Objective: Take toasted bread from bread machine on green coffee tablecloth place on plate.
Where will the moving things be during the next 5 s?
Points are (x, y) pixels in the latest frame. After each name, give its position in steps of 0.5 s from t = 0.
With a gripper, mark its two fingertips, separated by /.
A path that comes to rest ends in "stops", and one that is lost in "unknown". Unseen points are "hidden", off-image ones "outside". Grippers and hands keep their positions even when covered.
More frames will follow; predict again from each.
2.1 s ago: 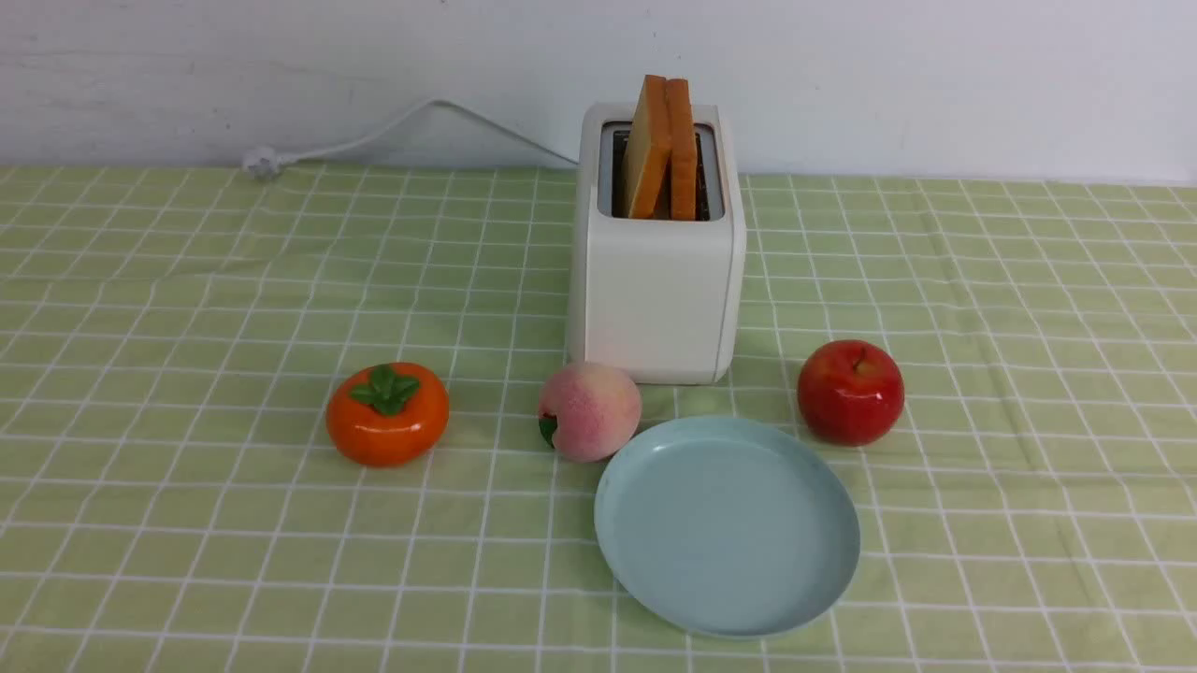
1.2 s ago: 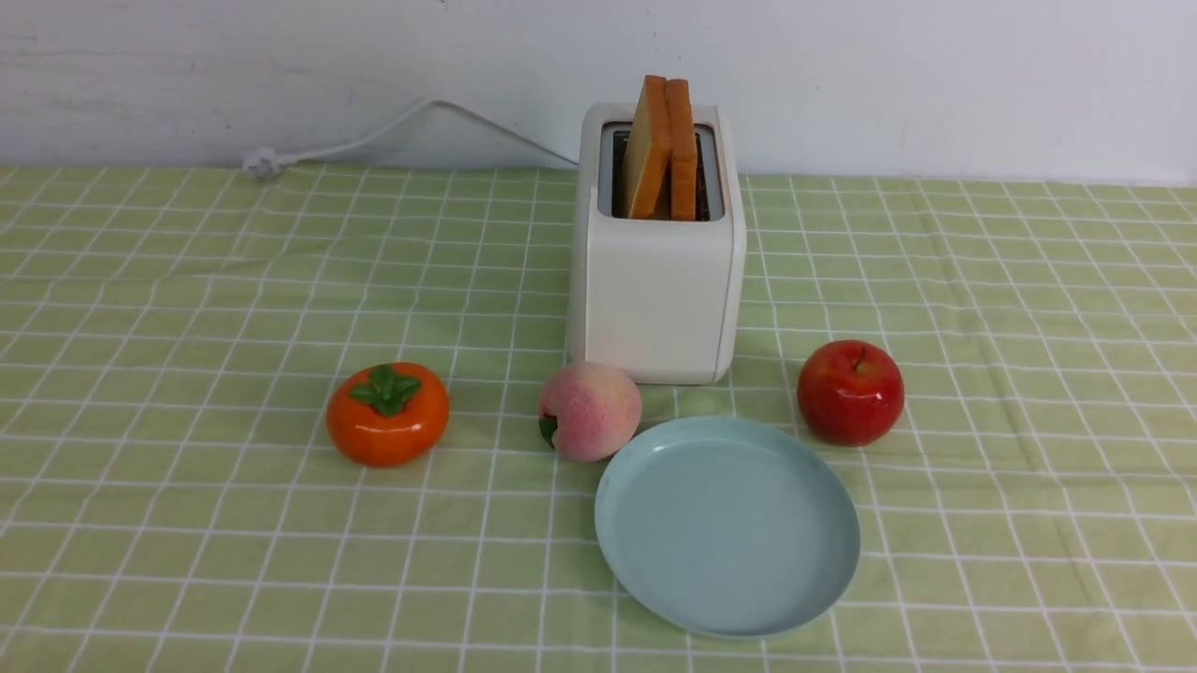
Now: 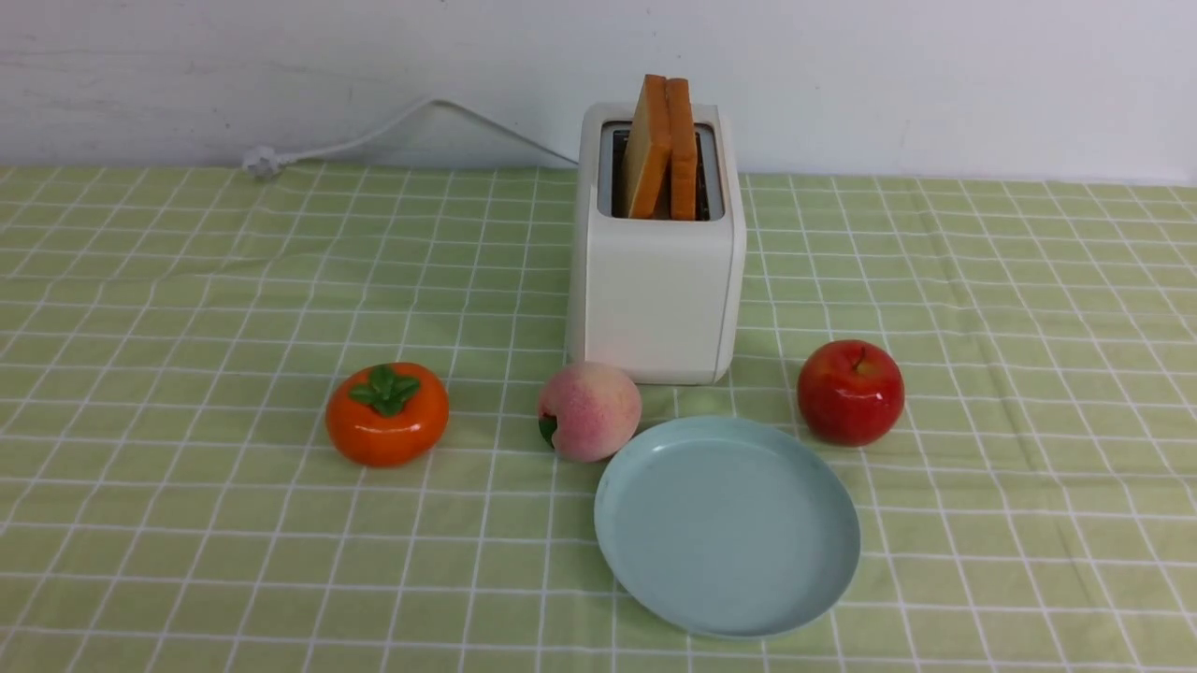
toasted bread slice: (647, 157) (647, 157) (647, 157) (647, 157) (647, 157) (647, 157) (647, 157) (643, 157) (634, 154) (636, 122) (670, 78)
robot's left gripper: outside (82, 418)/(82, 418) (431, 285)/(431, 285) (632, 166)/(675, 173) (622, 146)/(665, 157) (626, 174)/(666, 186) (634, 152)/(673, 164) (631, 143)/(670, 154) (622, 140)/(657, 148) (627, 106)/(640, 108) outside

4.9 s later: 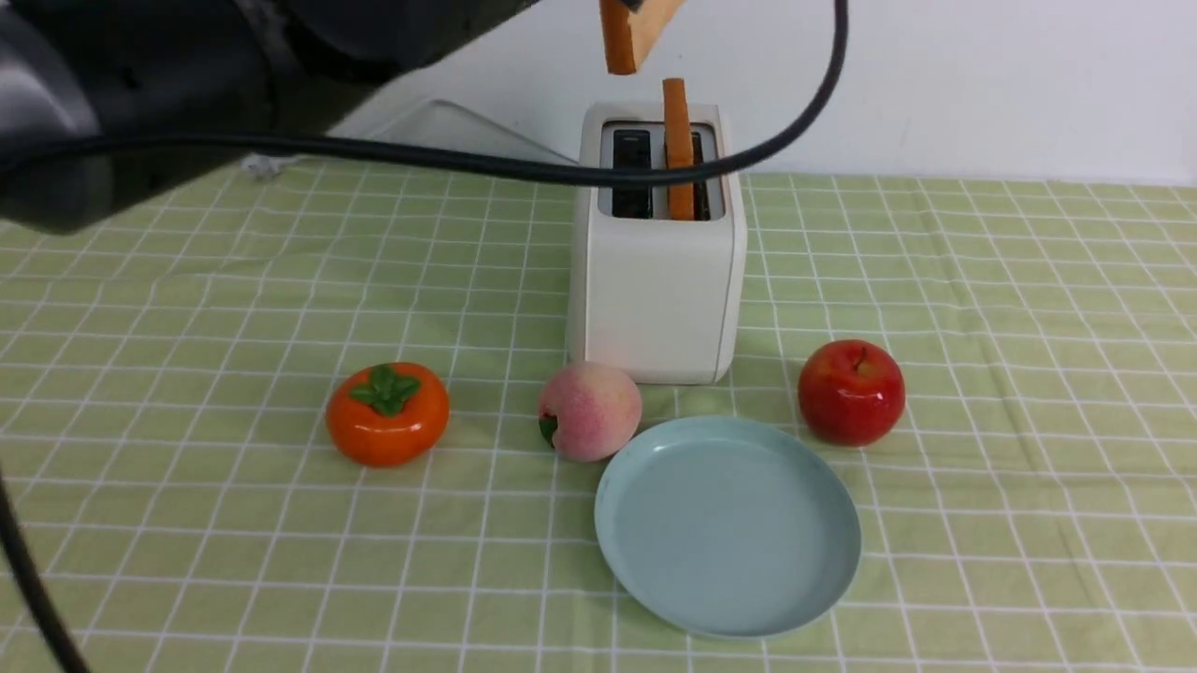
toasted bread slice: (641, 2) (784, 383) (761, 516) (754, 518) (739, 523) (724, 529) stops
toasted bread slice: (681, 159) (681, 159) (681, 159) (681, 159) (681, 159) (681, 159) (681, 159) (681, 159) (684, 158) (688, 149) (703, 198)
robot's left gripper: outside (761, 291)/(777, 293) (748, 439)/(761, 440) (735, 431)/(751, 432) (652, 323)/(739, 355) (585, 183)/(587, 184) (361, 380)/(361, 380) (275, 430)/(275, 430) stops
robot's right gripper: outside outside outside outside outside outside (970, 421)/(973, 421) (758, 214)/(773, 211) (647, 157)/(724, 139) (671, 140)/(693, 135) outside

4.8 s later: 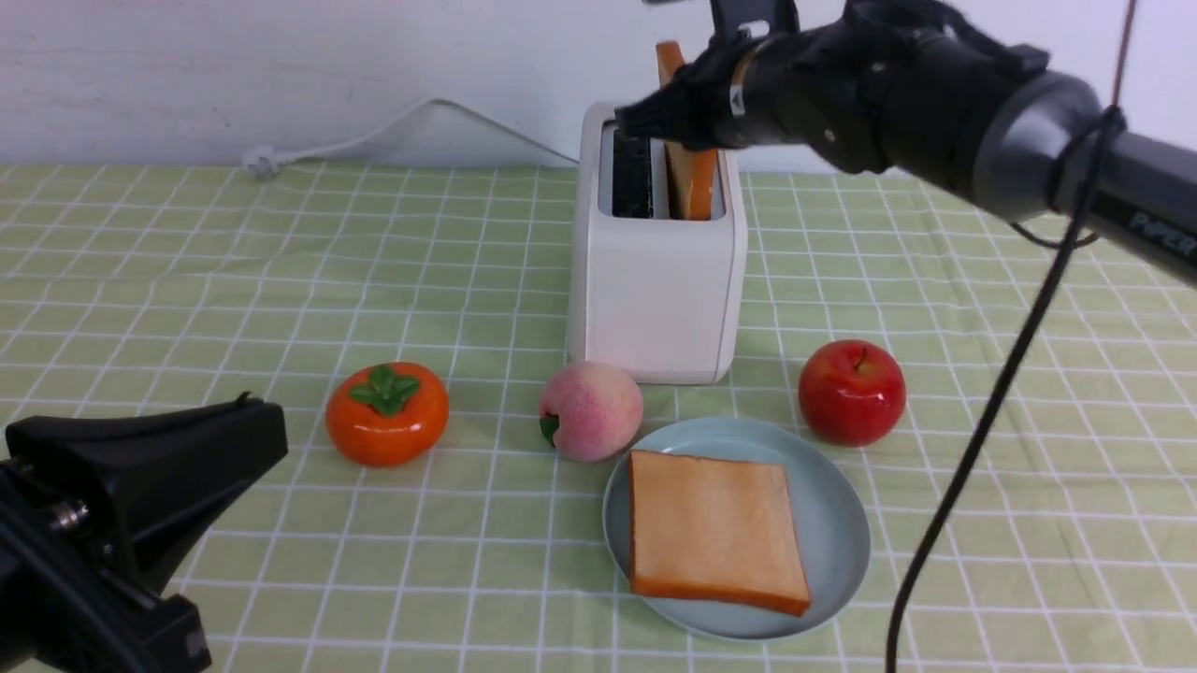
toasted bread slice: (686, 136) (728, 291) (771, 445) (763, 492) (724, 467) (737, 474) (746, 479) stops
robot's left gripper: (277, 426)/(277, 426) (277, 426)/(277, 426) (290, 452)/(290, 452) (290, 464)/(290, 464) (290, 464)/(290, 464) (290, 466)/(291, 467) (287, 467)/(290, 468) (65, 559)/(65, 559) outside outside outside
robot's right gripper: (675, 99)/(694, 96) outside (826, 426)/(845, 418) (721, 419)/(735, 418) (728, 408)/(742, 409) (787, 417)/(839, 404) (993, 278)/(1032, 264) outside outside outside outside

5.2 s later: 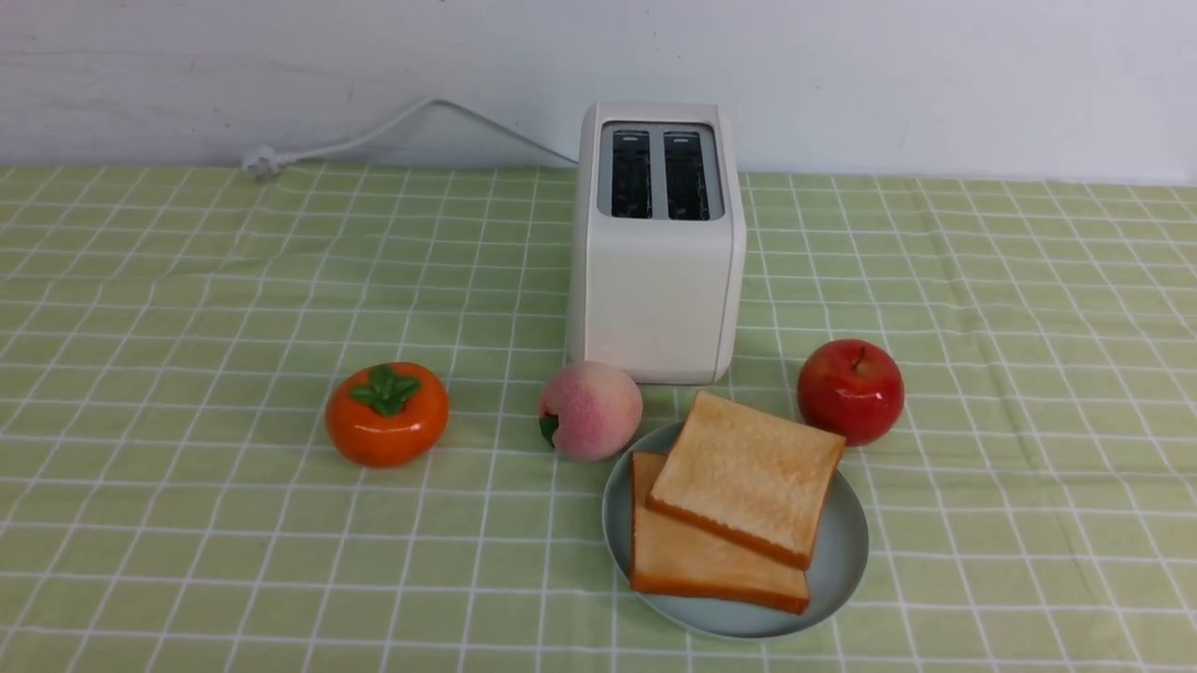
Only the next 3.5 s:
robot's left gripper: outside outside outside (57, 664)/(57, 664) outside stops

